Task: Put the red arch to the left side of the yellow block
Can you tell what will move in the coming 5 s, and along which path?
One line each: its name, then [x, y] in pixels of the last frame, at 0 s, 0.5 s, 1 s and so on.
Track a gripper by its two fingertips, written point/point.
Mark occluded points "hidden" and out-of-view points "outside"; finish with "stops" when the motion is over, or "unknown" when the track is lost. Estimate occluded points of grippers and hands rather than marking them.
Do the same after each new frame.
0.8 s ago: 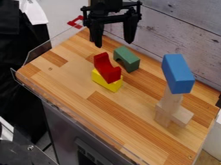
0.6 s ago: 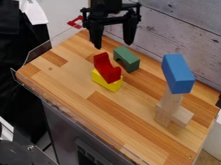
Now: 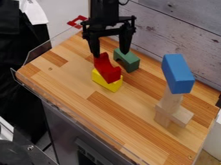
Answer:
red arch block: [107, 68] [107, 68] [107, 68] [107, 68] [94, 58] [78, 45] [75, 50] [77, 60] [79, 62] [80, 63] [81, 64]
black robot gripper: [97, 57]/[125, 54] [98, 69]/[123, 64] [99, 71]/[121, 66] [101, 74]/[118, 69] [89, 64]/[104, 59] [74, 51]/[88, 45] [71, 56]/[84, 48] [74, 65]/[86, 58] [77, 62]/[92, 56] [80, 54]/[100, 50] [82, 50]/[104, 47]

